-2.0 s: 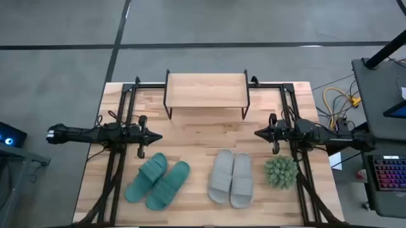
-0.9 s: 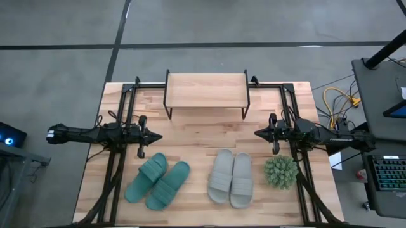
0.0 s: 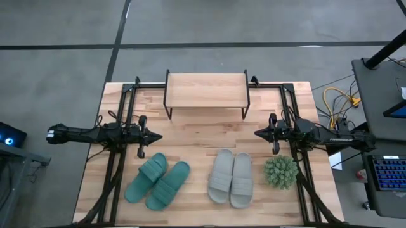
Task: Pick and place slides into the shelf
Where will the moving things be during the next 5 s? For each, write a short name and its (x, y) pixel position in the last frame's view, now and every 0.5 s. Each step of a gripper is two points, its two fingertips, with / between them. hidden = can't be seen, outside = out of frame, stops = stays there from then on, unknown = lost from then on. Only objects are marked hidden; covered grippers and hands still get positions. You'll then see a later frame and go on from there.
robot's left gripper: (163, 139)/(163, 139) (163, 139)/(163, 139) (163, 139)/(163, 139) (158, 116)/(158, 116) (154, 109)/(154, 109) (153, 102)/(153, 102) (167, 101)/(167, 101) (180, 104)/(180, 104) (188, 101)/(189, 108) (196, 101)/(198, 112) (188, 101)/(190, 112)
robot's right gripper: (254, 133)/(254, 133) (254, 133)/(254, 133) (255, 131)/(255, 131) (259, 117)/(259, 117) (263, 113)/(262, 113) (274, 107)/(272, 105) (269, 106)/(269, 103) (261, 106)/(262, 102) (258, 109)/(259, 104) (258, 109)/(259, 104) (253, 111)/(254, 103)

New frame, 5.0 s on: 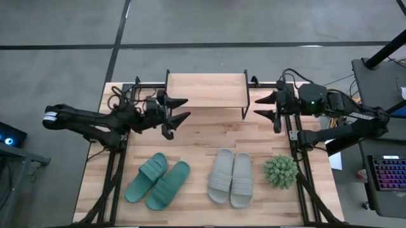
robot's right gripper: (253, 111)/(254, 103) (251, 114)/(252, 107) (253, 120)/(254, 113) (252, 124)/(254, 118) (252, 130)/(253, 124) (253, 138)/(253, 133) (250, 144)/(250, 139) (249, 149)/(249, 144) (247, 151)/(247, 147) (247, 155)/(247, 151) (245, 161)/(245, 156)

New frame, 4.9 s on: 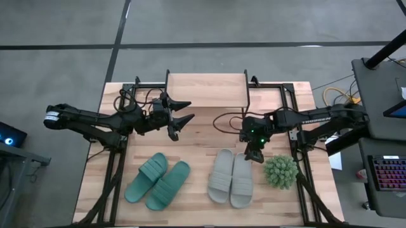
robot's right gripper: (245, 160)/(245, 155) (246, 163)/(246, 158) (246, 165)/(245, 160) (245, 166)/(244, 162) (245, 168)/(244, 163) (244, 171)/(243, 164) (244, 174)/(243, 167) (245, 177)/(244, 170) (246, 180)/(245, 173) (248, 185)/(247, 178) (246, 184)/(245, 177)

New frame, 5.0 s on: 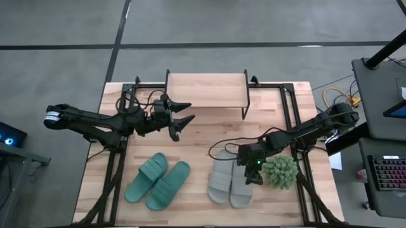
robot's right gripper: (246, 184)/(245, 177) (248, 186)/(246, 178) (249, 187)/(248, 179) (250, 189)/(248, 182) (249, 189)/(248, 182) (248, 189)/(247, 182) (247, 193)/(245, 186) (245, 196)/(243, 189) stops

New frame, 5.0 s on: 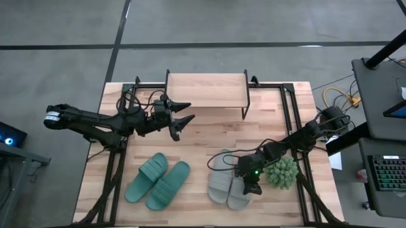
light gray slide sandal: (242, 182) (243, 182) (245, 184) (247, 183) (248, 180) (245, 174) (243, 170) (240, 163) (236, 156) (233, 149) (233, 138)
robot's right gripper: (244, 194)/(243, 192) (244, 193)/(244, 193) (246, 194)/(246, 194) (249, 193)/(249, 193) (249, 190)/(249, 190) (247, 185)/(247, 185) (245, 180)/(245, 180) (244, 174)/(244, 174) (240, 167)/(240, 167) (233, 159)/(233, 159) (232, 153)/(232, 153)

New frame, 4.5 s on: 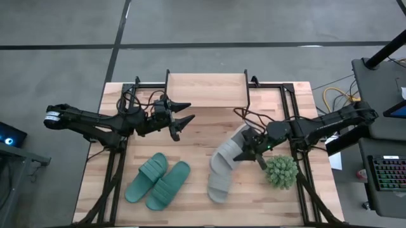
light gray slide sandal: (233, 149) (233, 138) (232, 127) (233, 115) (239, 103) (249, 92) (256, 88) (256, 87) (248, 94) (242, 99) (243, 98)
robot's right gripper: (233, 159)/(233, 159) (232, 153)/(232, 153) (229, 141)/(229, 141) (230, 125)/(230, 125) (232, 112)/(232, 112) (238, 99)/(238, 99) (243, 93)/(243, 93) (243, 93)/(243, 93) (236, 101)/(237, 101) (233, 107)/(233, 107) (233, 108)/(233, 108)

